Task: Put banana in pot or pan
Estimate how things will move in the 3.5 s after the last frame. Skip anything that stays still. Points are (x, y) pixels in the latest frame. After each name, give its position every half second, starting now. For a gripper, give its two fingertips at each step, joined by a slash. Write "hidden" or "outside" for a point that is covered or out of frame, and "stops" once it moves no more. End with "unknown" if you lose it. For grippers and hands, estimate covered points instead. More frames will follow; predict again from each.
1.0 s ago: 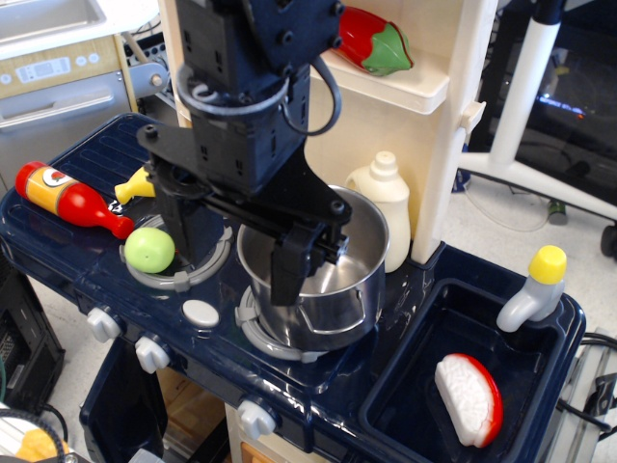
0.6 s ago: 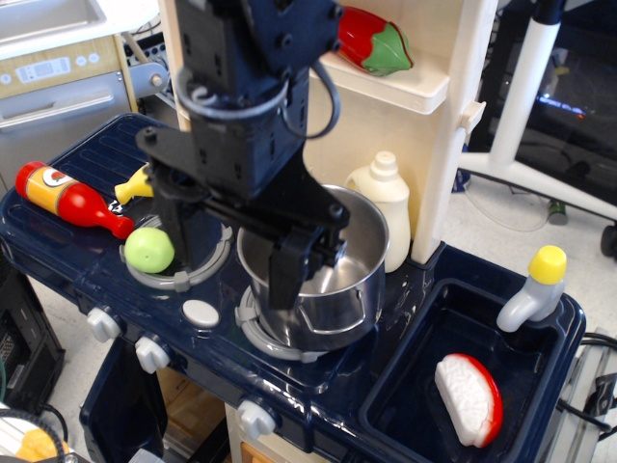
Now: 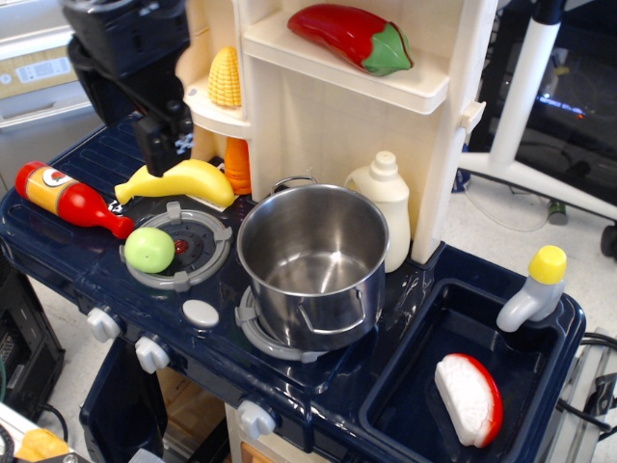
yellow toy banana: (180, 182) (180, 182) (180, 182) (181, 181) (184, 175) (154, 144) (143, 149) (191, 199)
black robot gripper: (160, 176)/(118, 125) (161, 184)/(144, 147) (162, 179)/(151, 147) (170, 196)/(157, 164) (165, 200)/(158, 176) (133, 171)/(128, 147) (117, 177)/(111, 152) (168, 228)/(164, 200)

